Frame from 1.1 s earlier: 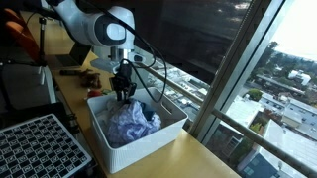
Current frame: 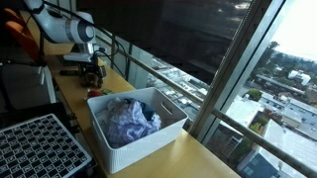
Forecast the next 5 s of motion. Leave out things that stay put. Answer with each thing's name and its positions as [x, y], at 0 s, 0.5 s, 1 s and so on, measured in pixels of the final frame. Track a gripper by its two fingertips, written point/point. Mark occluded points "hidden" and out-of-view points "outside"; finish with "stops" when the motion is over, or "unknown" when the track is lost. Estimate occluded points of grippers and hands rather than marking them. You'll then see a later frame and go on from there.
red plush radish with green leaves: [97, 94] [97, 93] [100, 92] [118, 85] [138, 88] [143, 97] [143, 100] stops
gripper: [102, 84]/[88, 82] [100, 98]/[88, 95] [101, 96]/[95, 94] [119, 81]/[117, 81] [139, 86]/[137, 86] [145, 94]/[138, 91] [144, 82]/[132, 78] [120, 67]/[109, 65] [100, 60]/[89, 58] [102, 74]/[90, 71] [100, 82]/[91, 79]

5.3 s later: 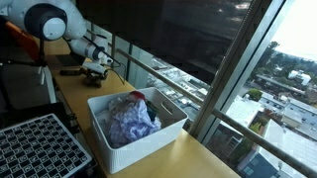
red plush radish with green leaves: [141, 100] [141, 100] [141, 100] [141, 100] [141, 100] hidden hidden hidden hidden [149, 106] [151, 106]
brown plush animal: [92, 79] [103, 74] [118, 68] [126, 69] [122, 84] [122, 95] [127, 101] [131, 106] [130, 107] [133, 105] [134, 104]
gripper: [100, 82]/[94, 80] [107, 78]/[106, 78] [123, 67]/[123, 67] [135, 68]/[135, 68] [131, 83]/[131, 83] [131, 94]/[131, 94] [137, 105]/[137, 105] [145, 109]/[145, 109] [144, 113]/[141, 111] [147, 95]/[138, 91] [139, 73]/[128, 71]

